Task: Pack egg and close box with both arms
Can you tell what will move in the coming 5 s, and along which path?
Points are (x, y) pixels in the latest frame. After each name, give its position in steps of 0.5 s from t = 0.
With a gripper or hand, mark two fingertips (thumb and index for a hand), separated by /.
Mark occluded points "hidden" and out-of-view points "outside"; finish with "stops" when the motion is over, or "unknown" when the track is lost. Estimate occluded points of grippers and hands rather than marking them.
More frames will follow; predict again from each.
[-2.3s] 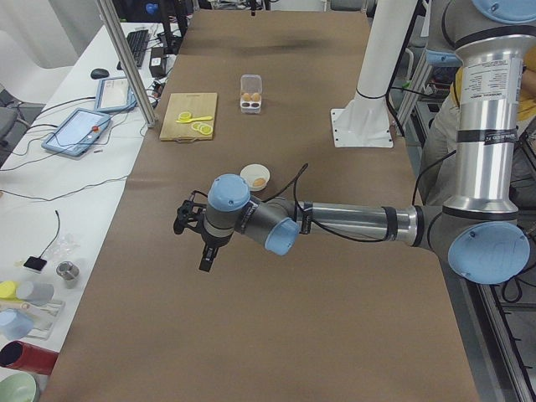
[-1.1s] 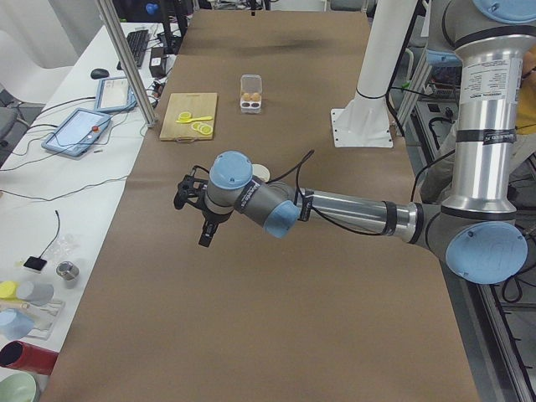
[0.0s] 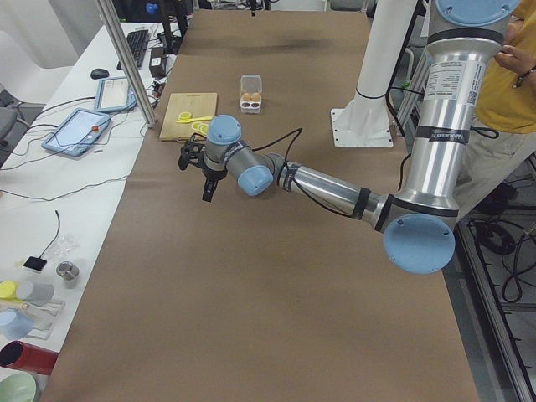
hand on the left: (508, 30)/(502, 36) (500, 31)/(496, 38) (493, 33)/(491, 39) (493, 33)/(491, 39) (493, 33)/(490, 39) (493, 33)/(490, 39) (495, 32)/(491, 39) (501, 30)/(496, 37) (506, 28)/(501, 36) stops
hand on the right: (504, 47)/(495, 54) (501, 45)/(492, 52) (497, 43)/(490, 50) (496, 44)/(489, 52) (496, 45)/(488, 52) (496, 45)/(487, 53) (497, 45)/(487, 51) (500, 43)/(490, 46) (503, 41)/(493, 41) (504, 41)/(494, 39) (505, 43)/(496, 43)
robot's left gripper: (208, 198)/(214, 177) (221, 191)/(226, 170) (232, 176)/(236, 158) (238, 171)/(241, 154) (238, 172)/(241, 154) (241, 176)/(242, 159) (244, 177)/(244, 160) (248, 180)/(247, 163) (254, 183)/(253, 166) stops

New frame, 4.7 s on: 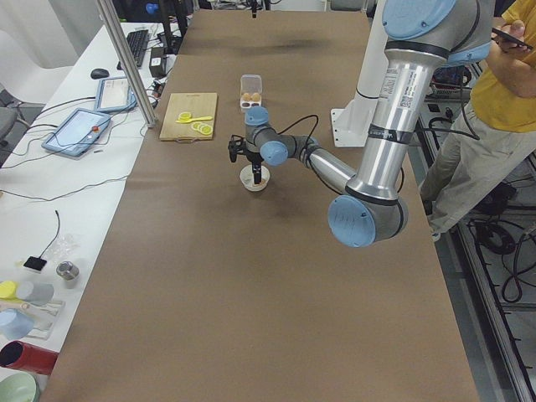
hand on the left: (506, 27)/(498, 36) (513, 32)/(505, 40) (518, 30)/(510, 38) (523, 28)/(515, 36) (516, 29)/(507, 36) (509, 30)/(501, 37) (504, 26)/(498, 34) (499, 23)/(495, 32) (498, 23)/(495, 32) (504, 28)/(498, 36) (509, 33)/(501, 40)
hand on the right: (504, 41)/(494, 39) (505, 44)/(498, 46) (512, 42)/(505, 46) (519, 40)/(512, 44) (512, 42)/(503, 42) (505, 43)/(495, 39) (502, 43)/(494, 39) (500, 43)/(493, 39) (499, 43)/(493, 40) (501, 45)/(494, 42) (504, 47)/(495, 45)

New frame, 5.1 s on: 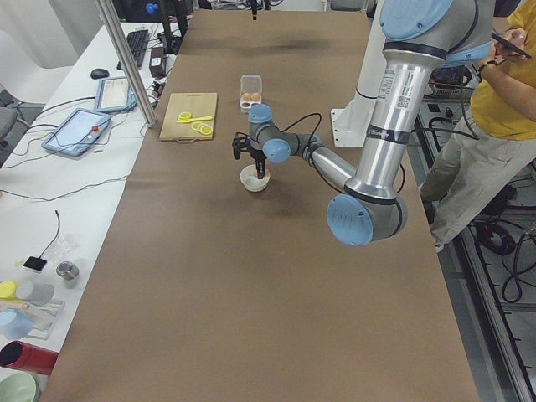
brown egg: (259, 173) (256, 152) (250, 131) (243, 109) (240, 101) (239, 99) (240, 98) (245, 98) (250, 97) stops
hand on the left: (511, 34)/(502, 41) (505, 34)/(497, 42) (501, 36)/(494, 43) (499, 38)/(492, 44) (498, 37)/(492, 43) stops
hand on the right: (504, 48)/(496, 45) (504, 51)/(495, 58) (502, 51)/(492, 59) (499, 48)/(488, 55) (499, 47)/(487, 53) stops
robot's left gripper: (260, 179)/(259, 171) (259, 161)/(258, 153) (252, 133)/(252, 124) (245, 113)/(245, 105) (240, 100)/(241, 92) (238, 101)/(240, 94) (241, 104)/(244, 97) (250, 105)/(253, 99) (253, 103)/(257, 97) (251, 101)/(255, 95) (249, 103)/(252, 97)

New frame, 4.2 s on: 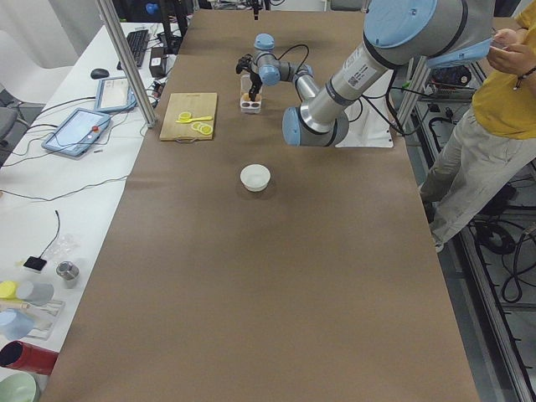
robot's left gripper: (253, 102)/(256, 96) (250, 102)/(253, 96) (249, 103)/(252, 97) (249, 102)/(253, 94) (250, 100)/(255, 89) (248, 106)/(253, 92) (233, 130)/(239, 115) (219, 172)/(226, 157) (206, 218)/(216, 200) (193, 256)/(205, 236) (193, 266)/(206, 244)
robot's right gripper: (257, 20)/(256, 12) (257, 20)/(256, 12) (257, 20)/(256, 12) (257, 20)/(256, 12) (257, 20)/(256, 12) (257, 20)/(256, 12) (256, 21)/(255, 15) (256, 25)/(255, 22) (255, 29)/(255, 29) (255, 33)/(255, 33) (253, 38)/(253, 38)

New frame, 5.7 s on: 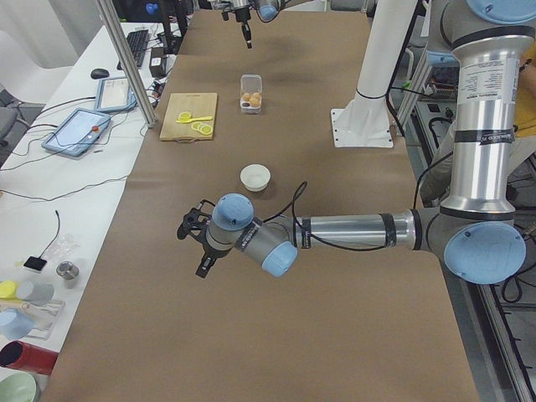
robot's right gripper: (250, 49)/(250, 49) (251, 61)/(251, 61) (250, 72)/(250, 72) (250, 78)/(250, 78) (248, 83)/(248, 83) (245, 87)/(245, 87) (237, 74)/(235, 73) (234, 51)/(232, 47) (239, 31)/(236, 26) (247, 18)/(245, 11) (255, 12)/(253, 5)

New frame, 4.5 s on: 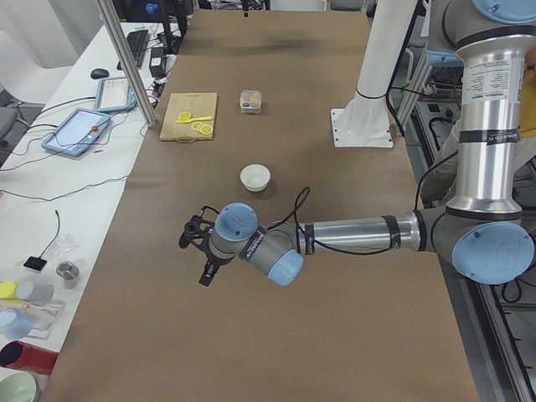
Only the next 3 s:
robot's left gripper: (206, 277)/(219, 251) (206, 280)/(219, 253) (205, 282)/(217, 255) (211, 289)/(220, 261) (207, 289)/(214, 261) (194, 269)/(201, 241) (189, 263)/(197, 236)
robot's right gripper: (246, 18)/(244, 11) (255, 12)/(253, 5) (256, 10)/(255, 3) (258, 8)/(257, 1) (260, 8)/(259, 1) (259, 8)/(258, 0) (256, 6)/outside

